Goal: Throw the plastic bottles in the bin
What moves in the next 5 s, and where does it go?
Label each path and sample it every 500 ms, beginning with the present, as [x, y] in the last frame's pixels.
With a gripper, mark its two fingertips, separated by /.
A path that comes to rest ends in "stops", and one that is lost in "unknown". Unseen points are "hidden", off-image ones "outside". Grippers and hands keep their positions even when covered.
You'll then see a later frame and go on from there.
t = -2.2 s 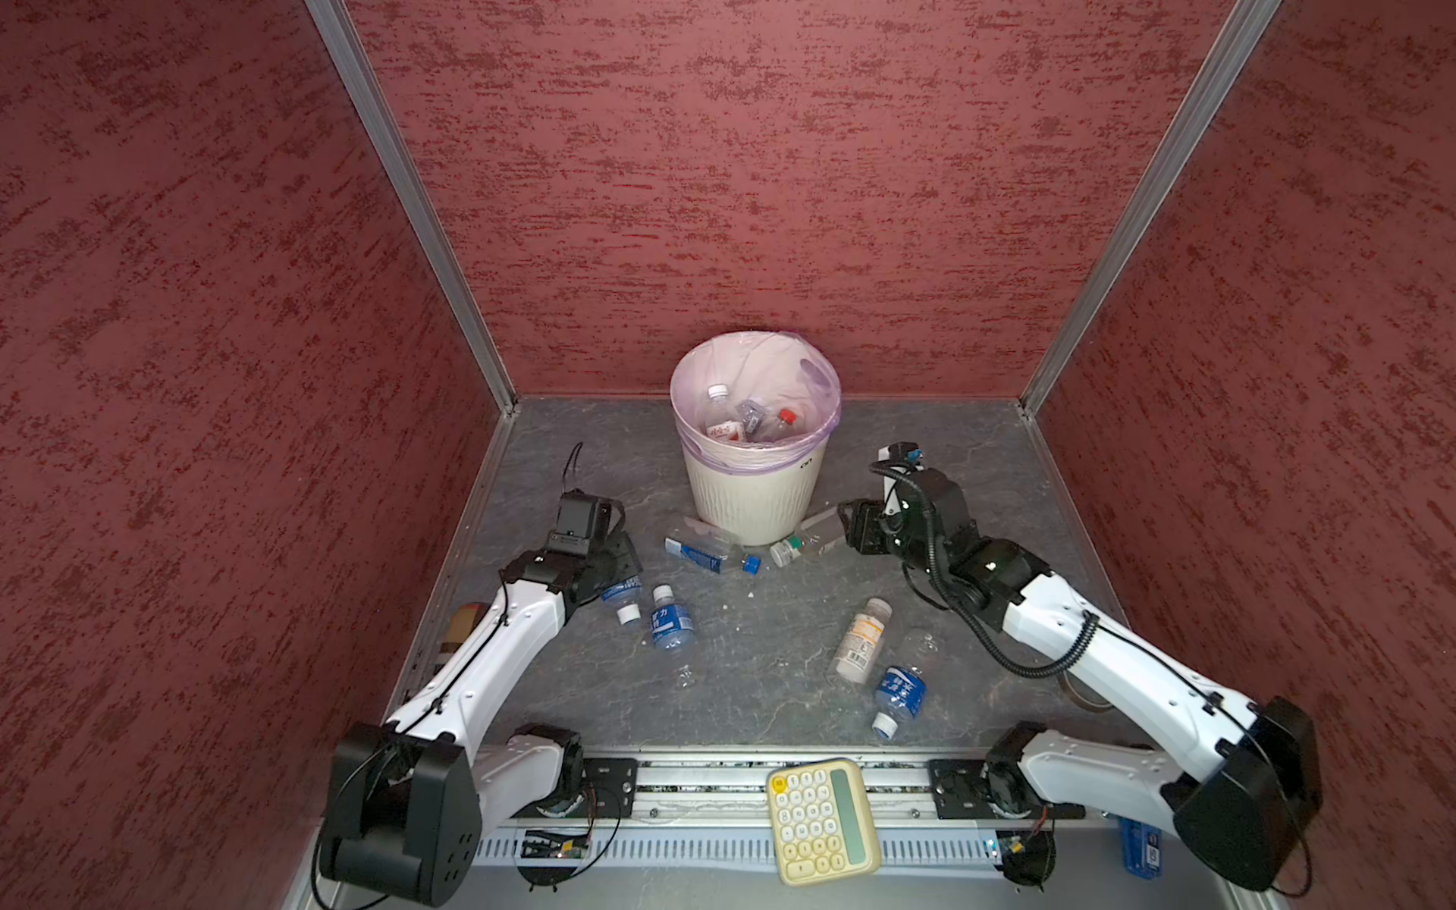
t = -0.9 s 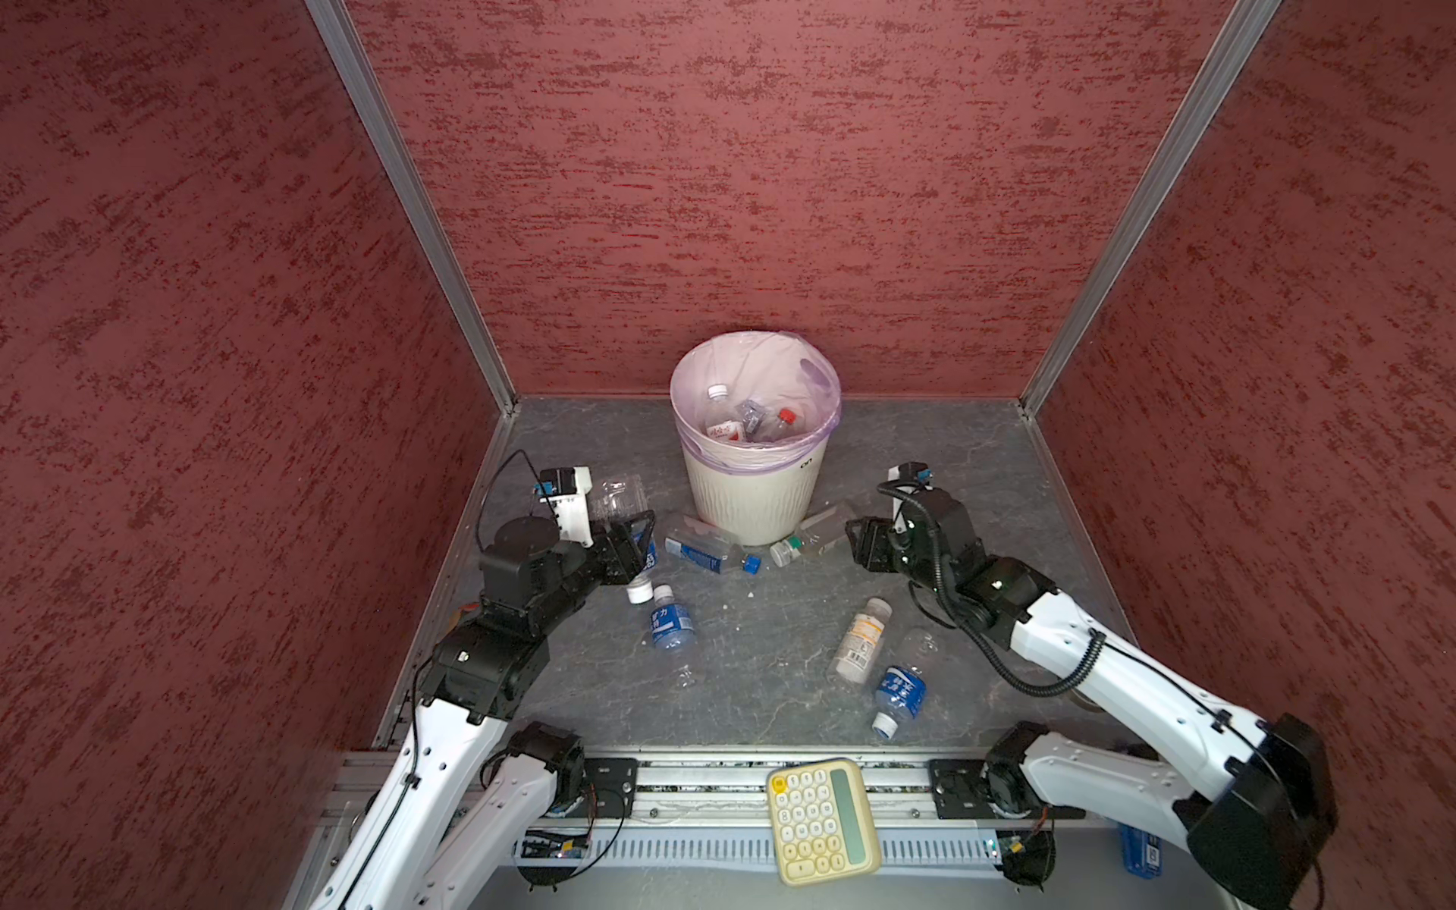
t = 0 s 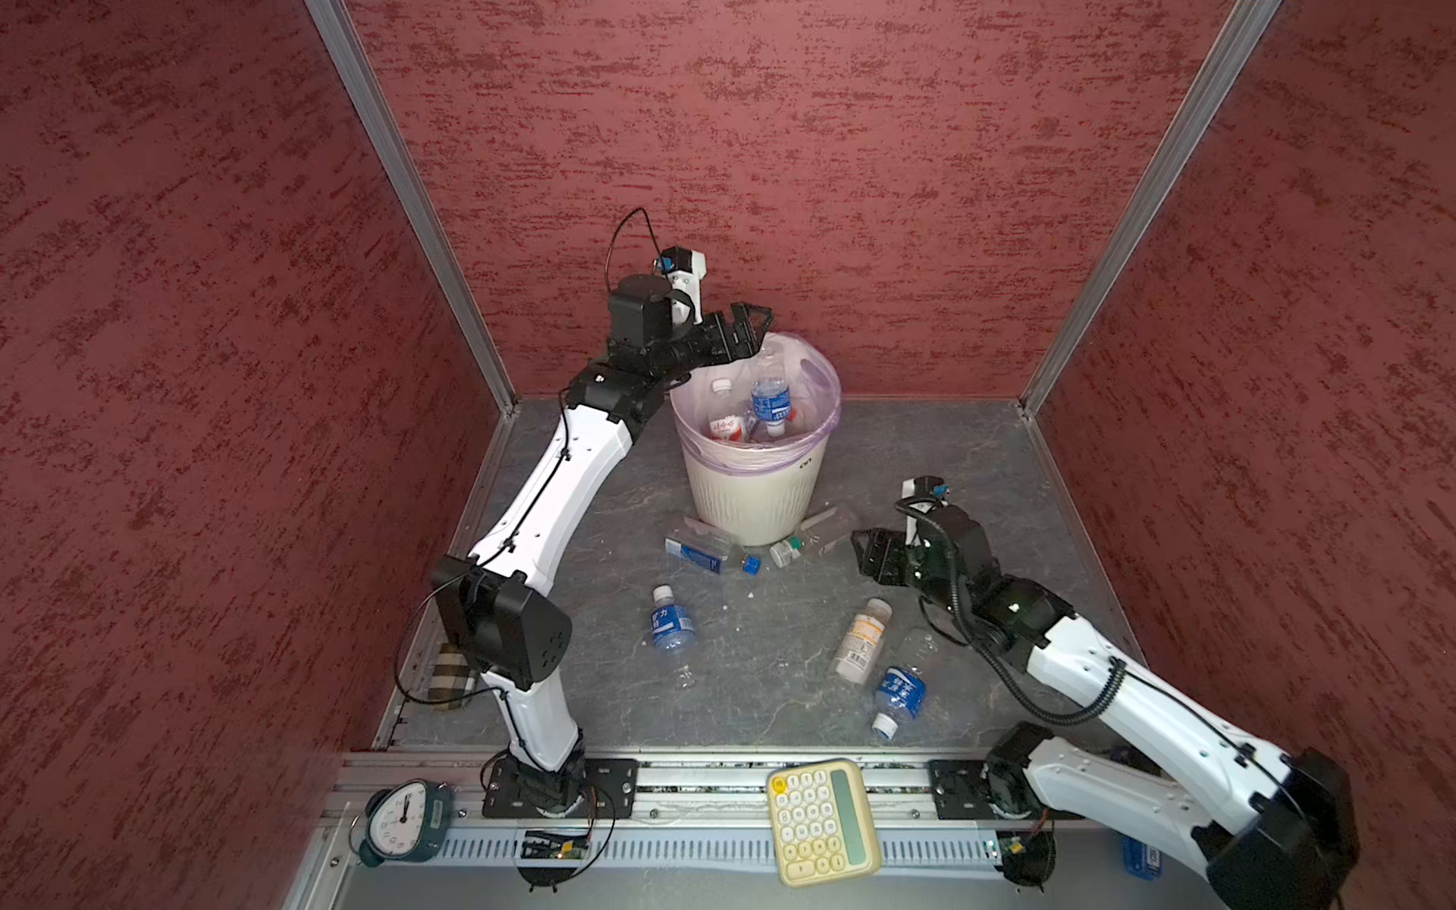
clear bottle with blue label and white cap: [905, 682] [905, 682] [905, 682] [905, 682] [905, 682] [903, 682] [887, 659] [876, 628] [868, 601] [865, 580] [867, 548]
bottle with orange and white label: [862, 639] [862, 639] [862, 639] [862, 639] [862, 639] [862, 639] [846, 633] [824, 623] [799, 613] [773, 603] [753, 596]
robot's left gripper: [722, 321]/[770, 312] [691, 336]/[744, 334] [668, 444]/[722, 446] [665, 512]/[718, 514] [670, 519]/[722, 521] [673, 516]/[724, 518] [669, 514]/[721, 516] [665, 519]/[717, 520] [661, 523]/[714, 523] [661, 528]/[713, 527] [659, 547]/[711, 544]
robot's right gripper: [853, 535]/[892, 539] [851, 541]/[895, 548] [873, 572]/[919, 585] [888, 603]/[935, 623] [895, 644]/[942, 667] [888, 657]/[922, 674] [873, 635]/[903, 647] [857, 599]/[884, 607] [855, 576]/[882, 581] [850, 559]/[877, 562] [852, 531]/[879, 530]

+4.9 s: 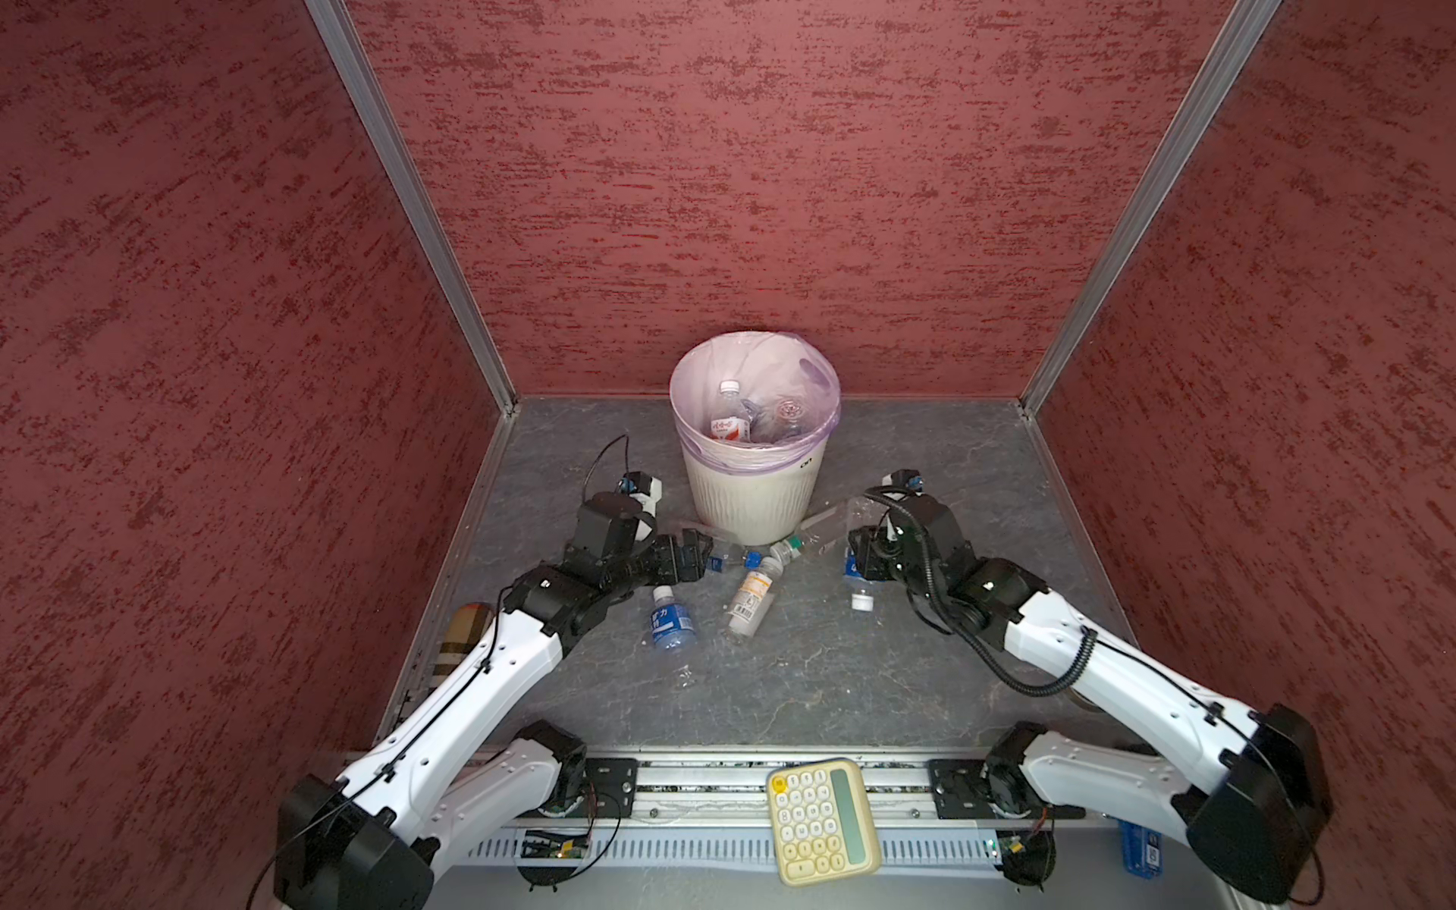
clear bottle with blue label and white cap: [865, 553] [876, 530] [879, 523] [851, 458] [780, 376] [750, 423] stops
robot's left gripper: [658, 545]/[711, 543] [660, 558]/[712, 552] [669, 576]/[721, 572] [668, 587]/[720, 586] [648, 608]/[699, 606] [643, 617]/[696, 610] [650, 598]/[704, 590] [672, 582]/[722, 580] [662, 608]/[709, 595] [652, 631]/[700, 614] [652, 647]/[699, 631]
robot's right gripper: [851, 535]/[879, 536] [863, 515]/[890, 512] [869, 518]/[895, 511] [853, 458]/[881, 451] [760, 328]/[819, 324] [816, 307]/[882, 307] [828, 402]/[890, 400] [850, 449]/[910, 449] [850, 497]/[903, 496] [843, 514]/[893, 515] [841, 518]/[887, 520]

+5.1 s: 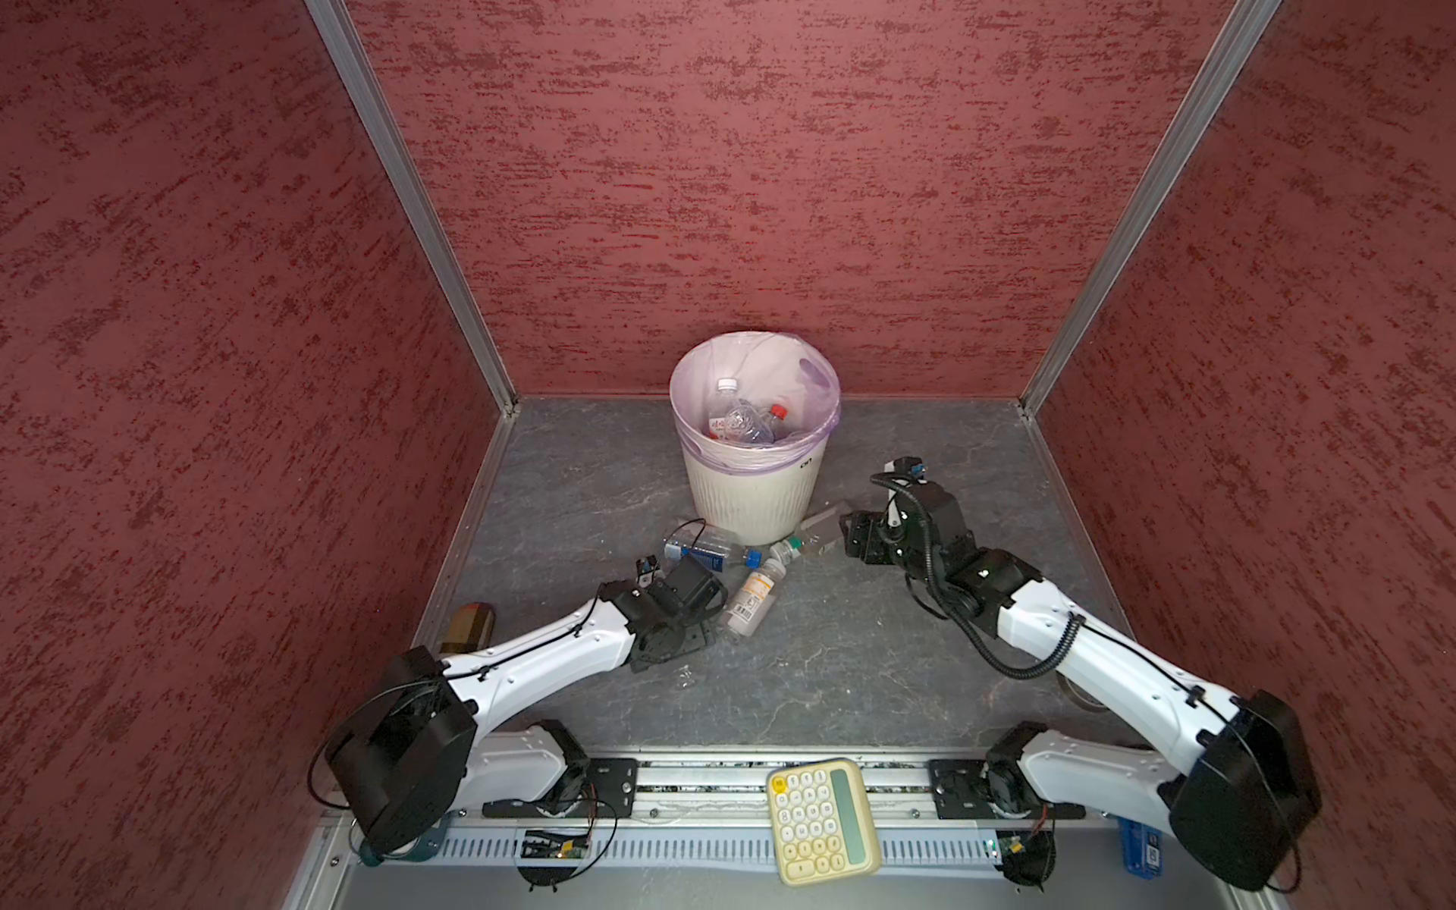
clear bottle with blue label and white cap: [673, 635] [673, 635] [673, 630] [667, 607] [655, 578] [648, 557] [647, 527] [652, 487] [673, 448] [725, 391] [753, 373]
robot's left gripper: [653, 648]/[700, 632] [660, 653]/[701, 639] [665, 649]/[698, 637] [661, 620]/[693, 609] [644, 591]/[675, 582] [641, 571]/[672, 565] [640, 544]/[671, 539] [647, 504]/[678, 503] [667, 470]/[699, 473] [713, 341]/[758, 343] [699, 354]/[757, 356]

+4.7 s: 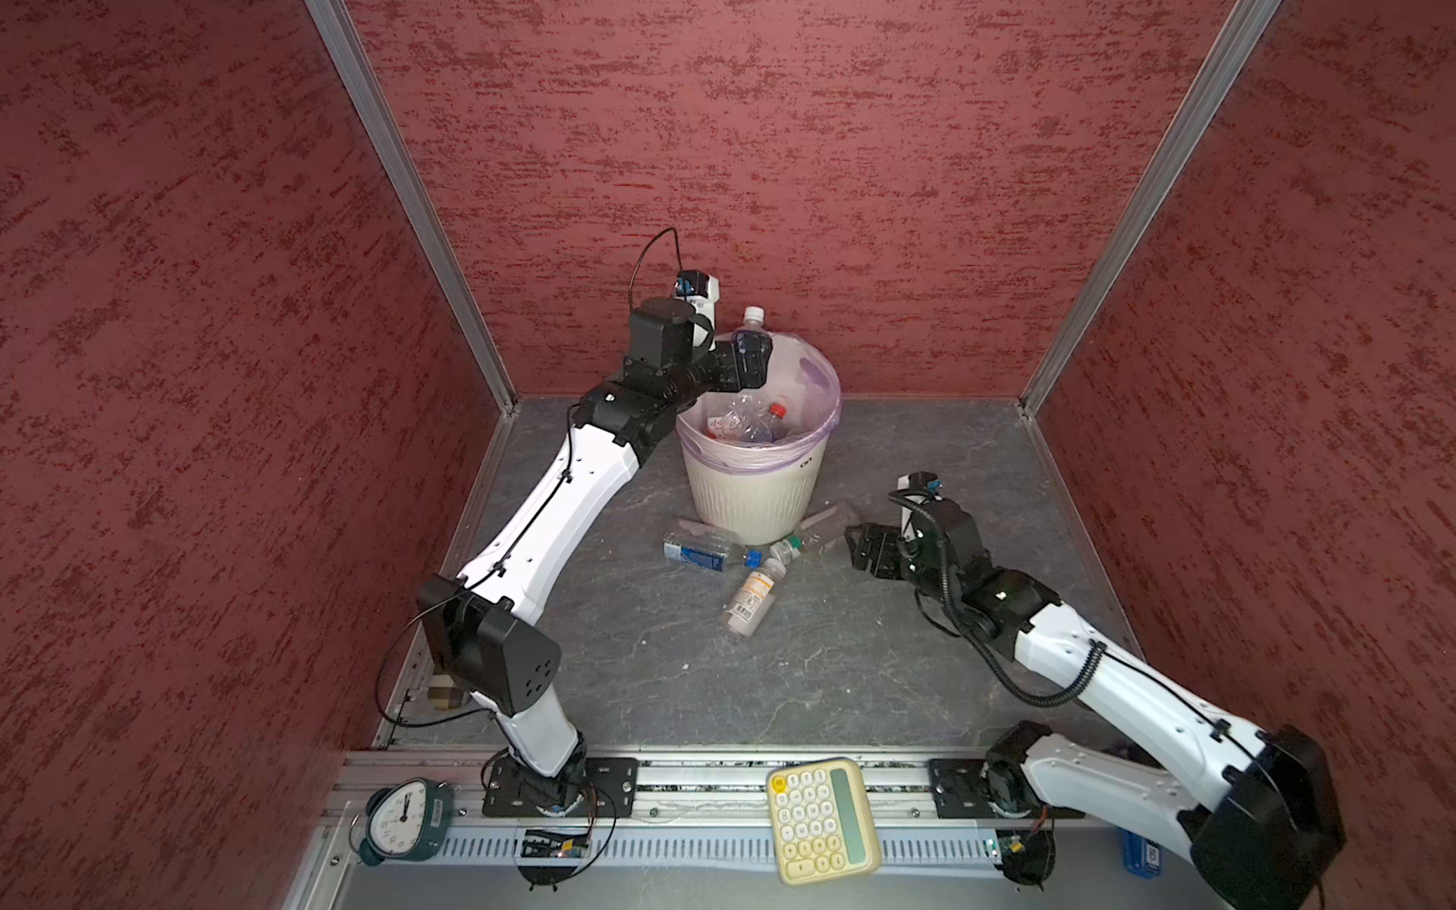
robot's left gripper: [712, 343]/[769, 343] [685, 360]/[745, 365] [681, 430]/[737, 439] [700, 507]/[754, 523] [716, 543]/[768, 564] [721, 570]/[771, 593] [726, 580]/[775, 605] [733, 588]/[778, 613] [737, 596]/[766, 613] stops

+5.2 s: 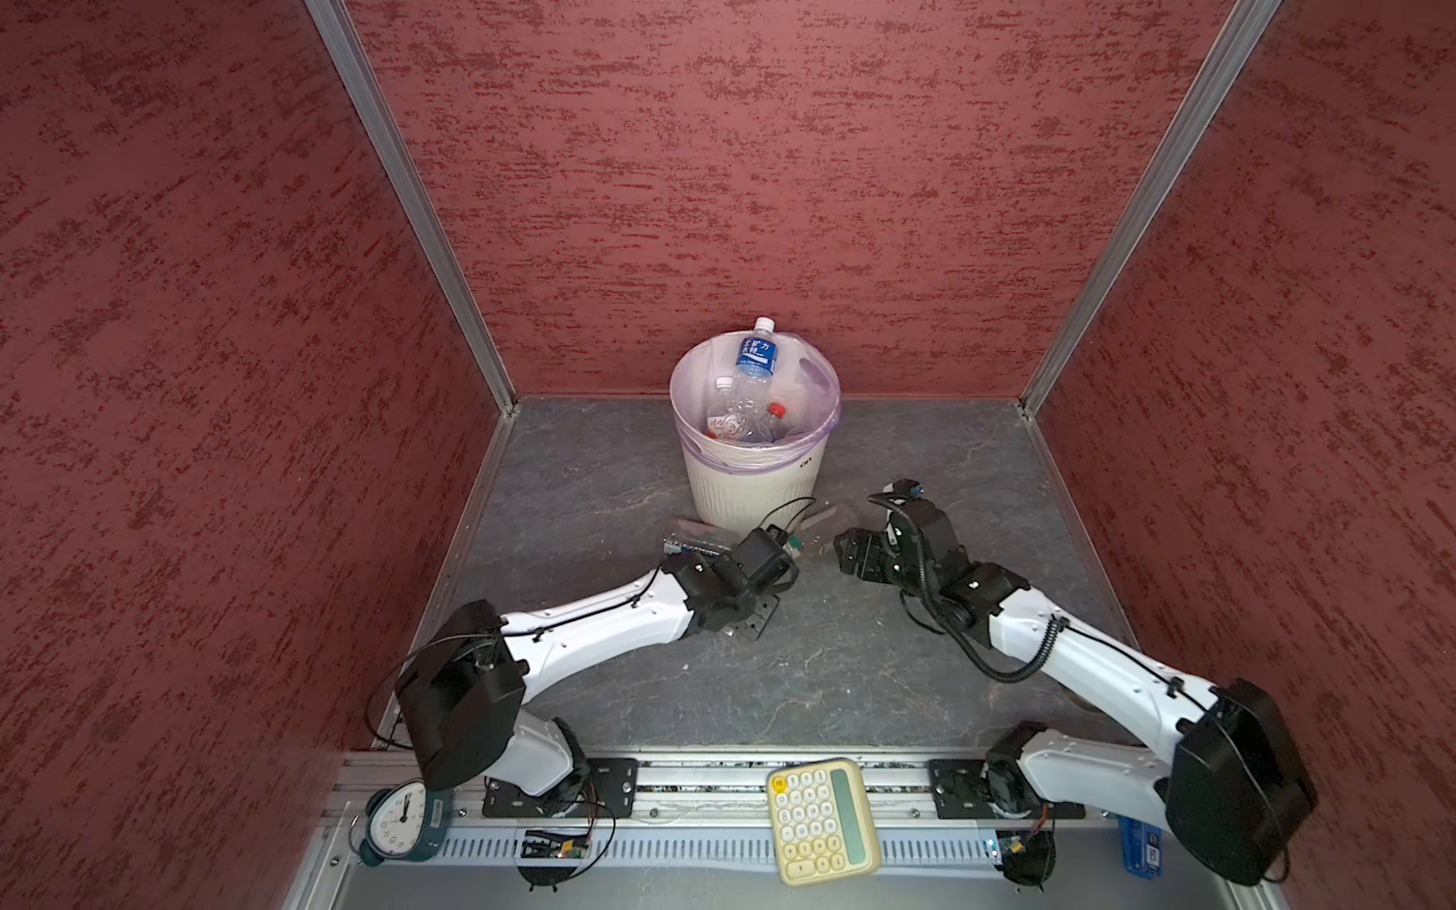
bottle with orange and white label: [749, 594] [746, 568] [733, 529] [699, 501] [658, 475] [665, 432] [702, 419] stops
robot's left gripper: [738, 591]/[765, 609] [733, 566]/[763, 583] [716, 532]/[750, 546] [686, 511]/[722, 523] [645, 499]/[683, 508] [649, 415]/[687, 417] [670, 346]/[724, 338] [648, 341]/[707, 336] [636, 439]/[690, 433] [619, 479]/[672, 469] [623, 494]/[674, 482]
robot's right gripper: [836, 540]/[881, 547] [836, 541]/[881, 549] [835, 550]/[880, 560] [834, 555]/[877, 565] [832, 555]/[876, 566] [830, 554]/[873, 564] [835, 548]/[878, 558] [828, 555]/[871, 566] [804, 525]/[847, 543] stops

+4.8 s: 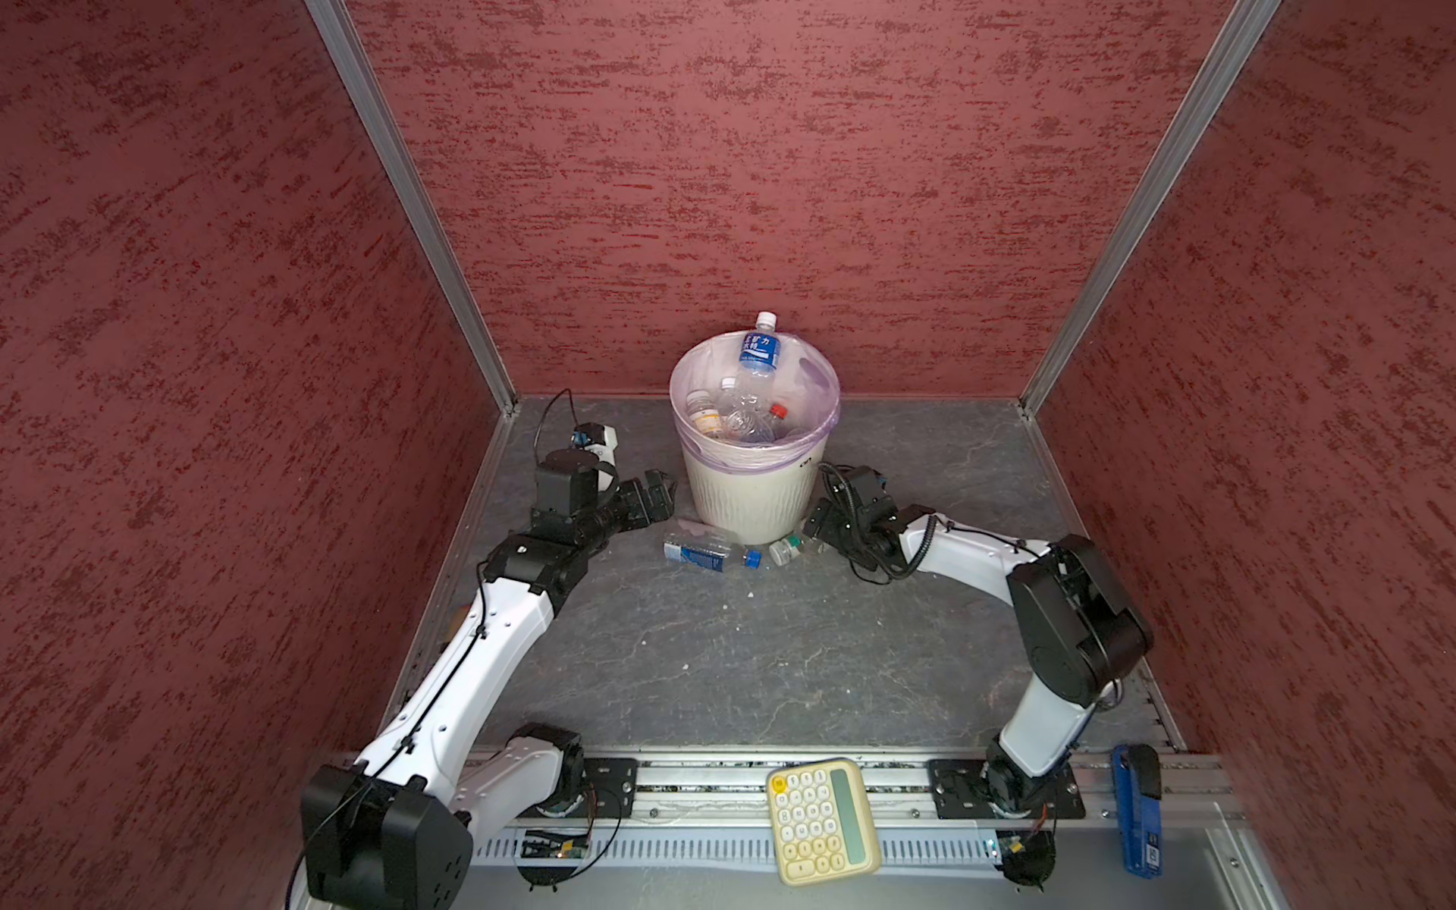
clear bottle with green neck band: [812, 535] [814, 535] [837, 551] [849, 554] [851, 554] [851, 553] [853, 553] [855, 553] [862, 558] [877, 557] [889, 545]
robot's left gripper: [623, 490]/[674, 479] [624, 496]/[674, 485] [627, 505]/[677, 493] [639, 526]/[688, 515] [640, 526]/[689, 514] [641, 525]/[690, 514] [642, 531]/[691, 519] [644, 532]/[692, 520] [661, 552]/[710, 544] [670, 561]/[720, 554] [679, 566]/[729, 562]
robot's right gripper: [810, 521]/[852, 546] [806, 521]/[847, 545] [828, 541]/[874, 561] [841, 549]/[889, 564] [832, 542]/[880, 557] [836, 536]/[874, 544] [840, 539]/[875, 543] [842, 538]/[872, 540] [850, 544]/[878, 546] [864, 542]/[892, 544] [877, 526]/[906, 527]

